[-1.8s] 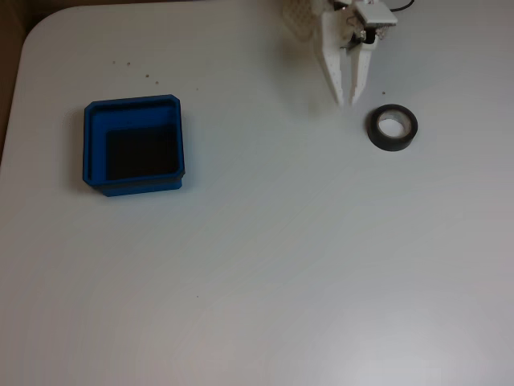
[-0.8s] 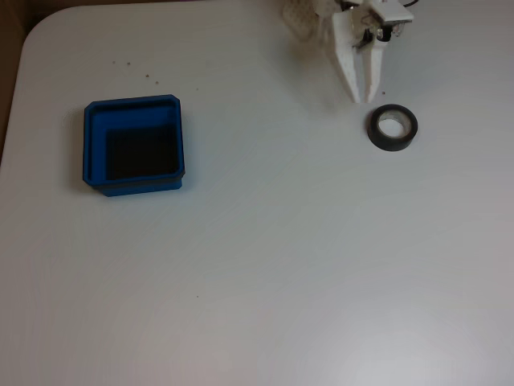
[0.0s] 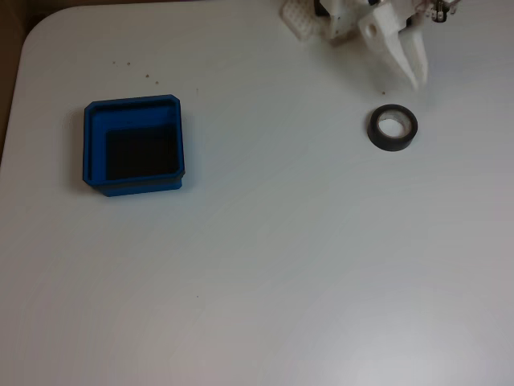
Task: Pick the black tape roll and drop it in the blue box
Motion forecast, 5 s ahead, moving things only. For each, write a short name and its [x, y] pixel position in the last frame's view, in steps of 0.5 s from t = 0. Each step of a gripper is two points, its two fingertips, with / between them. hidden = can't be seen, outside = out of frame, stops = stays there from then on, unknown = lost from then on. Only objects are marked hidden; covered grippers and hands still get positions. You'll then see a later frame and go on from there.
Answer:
white robot gripper: [416, 89]/[424, 86] [421, 87]/[429, 83] [413, 92]/[421, 88] [405, 95]/[414, 91] [407, 96]/[416, 93] [404, 101]/[418, 93] [398, 111]/[418, 96] [393, 118]/[413, 103] [387, 122]/[407, 108] [384, 123]/[404, 109] [384, 123]/[401, 111]

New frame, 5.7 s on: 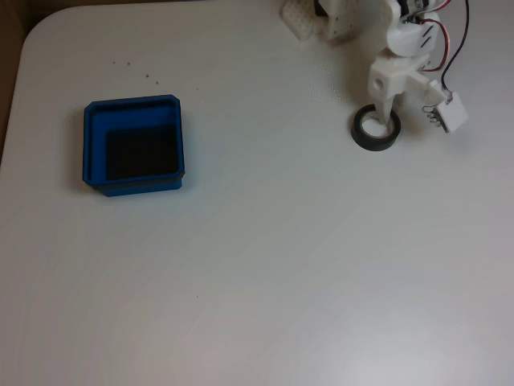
black tape roll: [376, 127] [393, 123] [380, 110] [301, 95] [241, 69] [216, 58] [197, 70] [151, 96] [126, 125] [128, 132] [138, 150]
white robot gripper: [385, 124]/[397, 113] [401, 120]/[414, 109] [389, 107]/[403, 99] [314, 93]/[332, 93] [254, 71]/[269, 77] [228, 61]/[242, 69] [210, 72]/[224, 82] [164, 101]/[177, 113] [137, 125]/[149, 138] [140, 132]/[153, 144] [139, 135]/[157, 147]

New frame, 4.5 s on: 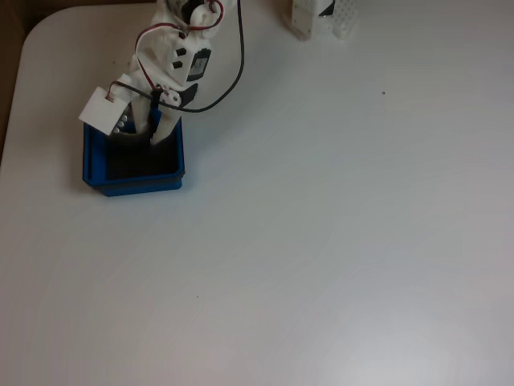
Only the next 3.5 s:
black tape roll: [128, 132] [138, 150] [141, 154] stops
white robot gripper: [140, 132]/[153, 144] [139, 135]/[157, 147] [153, 99]/[172, 113] [189, 61]/[209, 75] [221, 54]/[240, 67] [221, 71]/[240, 82] [254, 86]/[274, 94] [308, 101]/[332, 104]

